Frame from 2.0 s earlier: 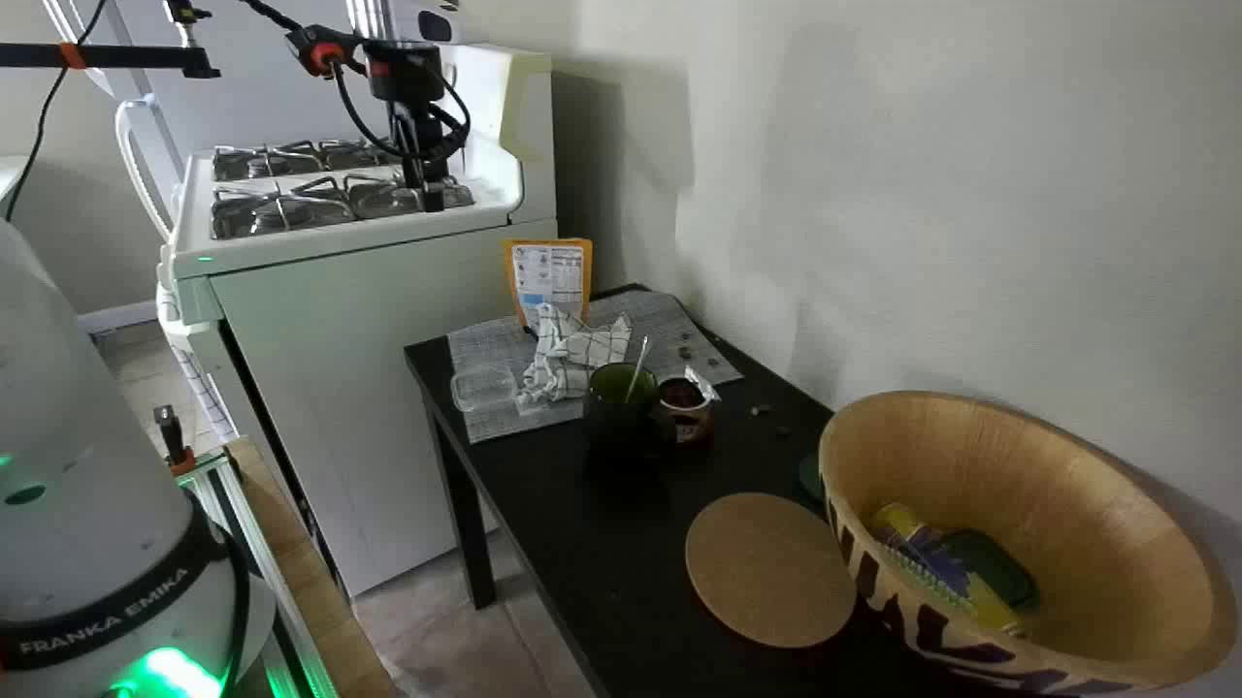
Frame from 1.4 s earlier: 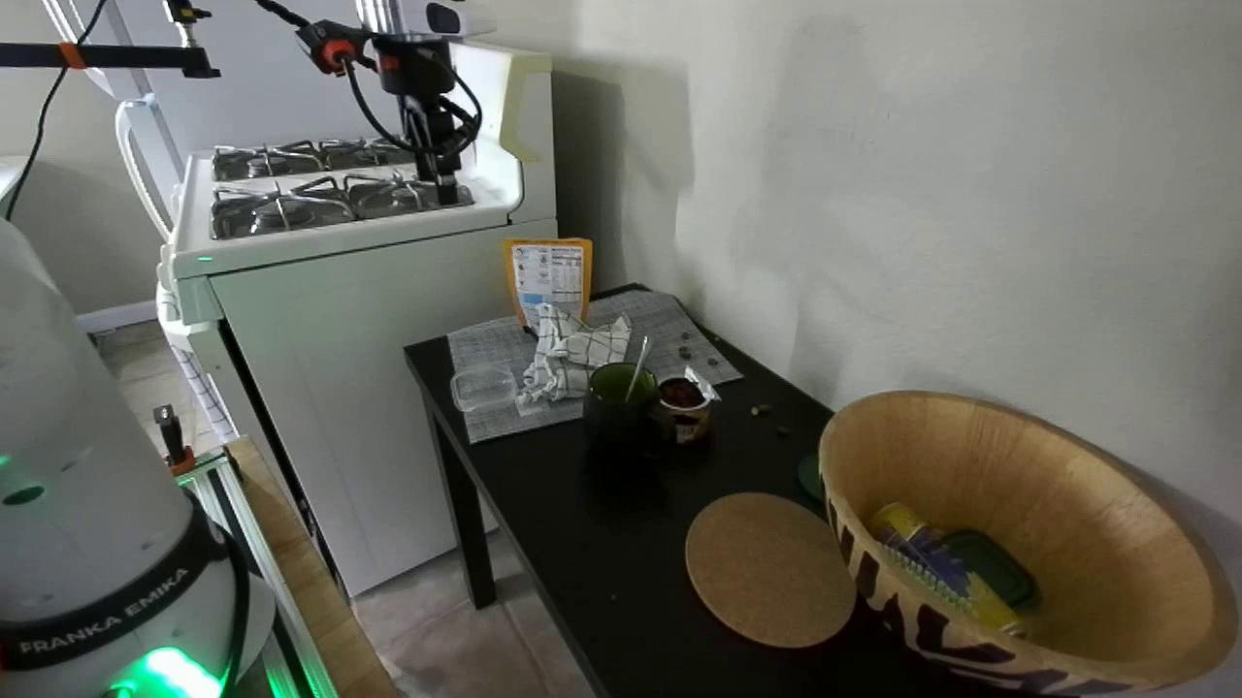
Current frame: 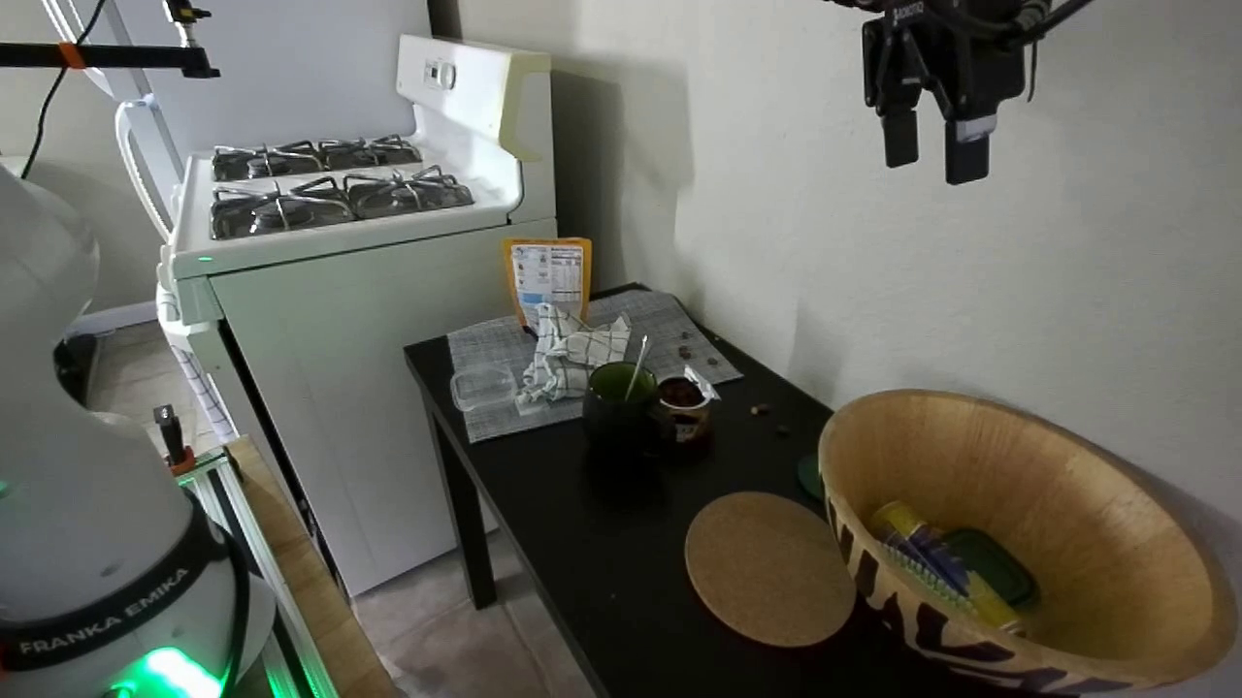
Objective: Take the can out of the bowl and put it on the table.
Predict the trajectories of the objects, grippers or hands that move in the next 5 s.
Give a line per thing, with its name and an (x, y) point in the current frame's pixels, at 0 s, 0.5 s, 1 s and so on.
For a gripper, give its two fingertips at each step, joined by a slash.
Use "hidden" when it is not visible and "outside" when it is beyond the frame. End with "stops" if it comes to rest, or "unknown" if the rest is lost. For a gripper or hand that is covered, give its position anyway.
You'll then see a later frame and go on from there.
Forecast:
blue and yellow can: (947, 568) (947, 568) (947, 568) (947, 568) (947, 568) (947, 568) (947, 568) (948, 568) (957, 571) (966, 573) (972, 574)
gripper: (973, 180)/(908, 167) (1041, 212)/(955, 200) (1177, 365)/(1078, 327) (1086, 426)/(1054, 373) (1057, 451)/(1044, 396) (941, 531)/(961, 474) (912, 526)/(943, 475) (910, 544)/(941, 498) (895, 546)/(921, 512) (892, 541)/(912, 517) (885, 554)/(912, 522)

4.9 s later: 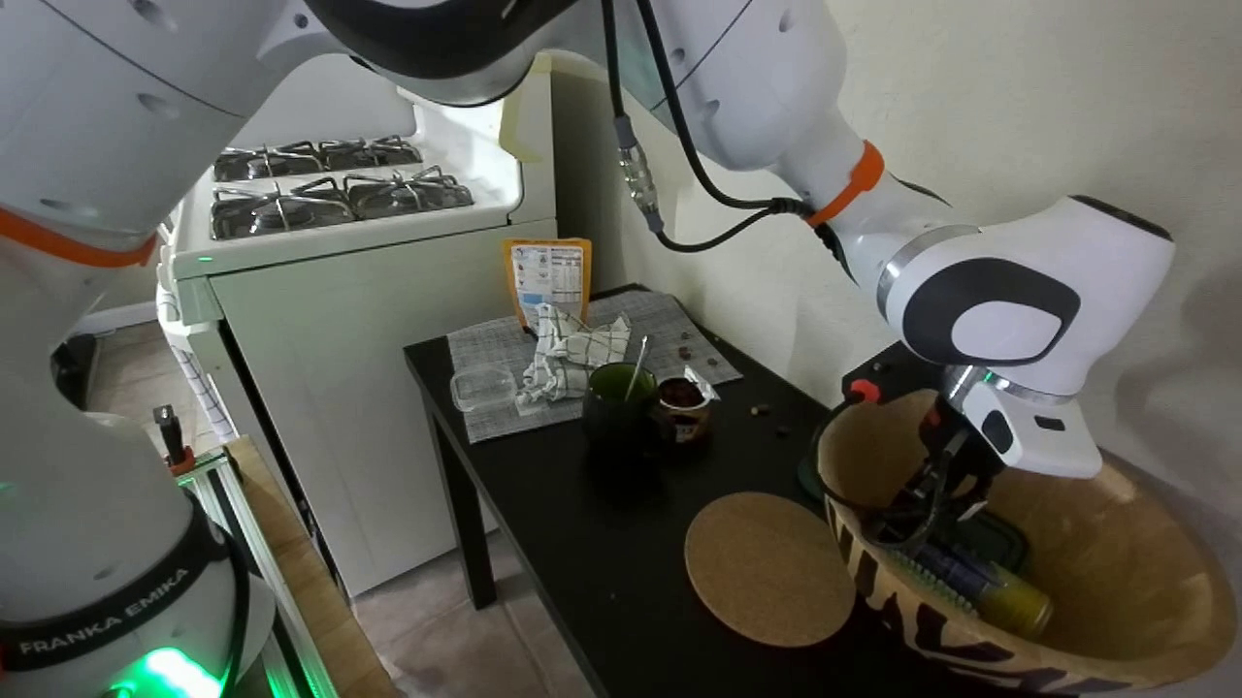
blue and yellow can: (972, 574) (973, 574) (988, 572) (956, 524) (930, 484) (934, 423) (893, 340) (839, 343) (784, 345) (751, 361) (750, 377)
dark green lid: (978, 551) (980, 550) (982, 547) (955, 557) stops
gripper: (892, 544)/(914, 518) (881, 567)/(908, 531) (900, 553)/(918, 525) (893, 508)/(906, 475) (864, 473)/(878, 436) (883, 418)/(901, 379) (829, 327)/(843, 291) (737, 281)/(751, 249) (707, 308)/(728, 274) (694, 356)/(721, 322) (686, 365)/(714, 332)

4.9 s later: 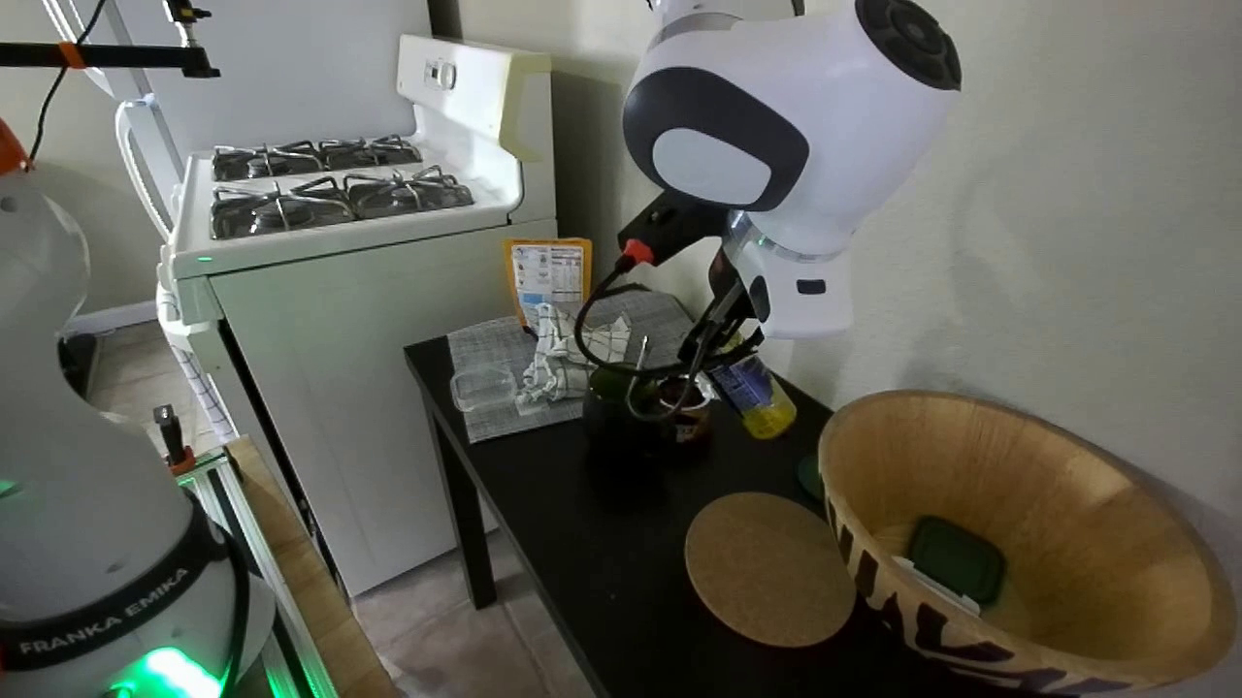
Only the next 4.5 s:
blue and yellow can: (745, 382) (762, 364) (769, 361) (761, 380) (752, 399) (749, 400) (744, 402) stops
gripper: (691, 366)/(718, 332) (699, 337)/(732, 309) (727, 332)/(766, 312) (717, 359)/(757, 343) (715, 369)/(755, 354) (721, 355)/(764, 347) (727, 357)/(770, 357) (721, 362)/(763, 364) (721, 365)/(775, 367) (727, 350)/(792, 349)

